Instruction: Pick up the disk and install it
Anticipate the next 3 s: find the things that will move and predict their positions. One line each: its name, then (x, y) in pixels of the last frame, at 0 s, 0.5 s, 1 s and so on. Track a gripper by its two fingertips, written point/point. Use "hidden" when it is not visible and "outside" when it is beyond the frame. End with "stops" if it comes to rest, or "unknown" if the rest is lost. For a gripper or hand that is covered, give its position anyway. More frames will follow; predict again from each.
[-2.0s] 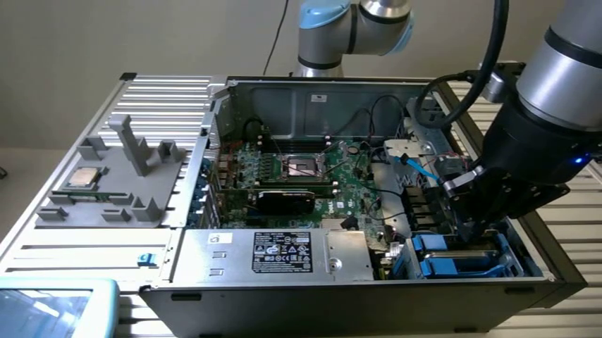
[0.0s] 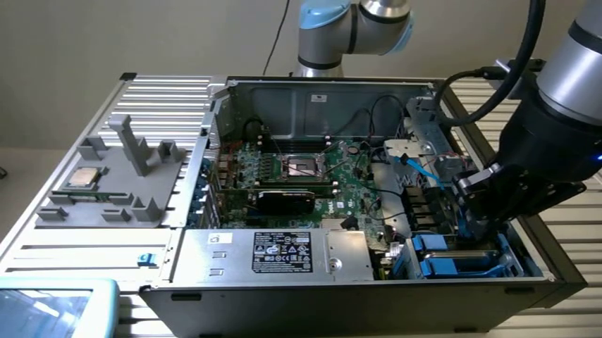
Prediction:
gripper: (479, 234)/(479, 234) (478, 237)/(478, 237) (478, 238)/(478, 238) (479, 237)/(478, 237) (486, 228)/(485, 229) (494, 217)/(494, 217) (501, 208)/(500, 208)

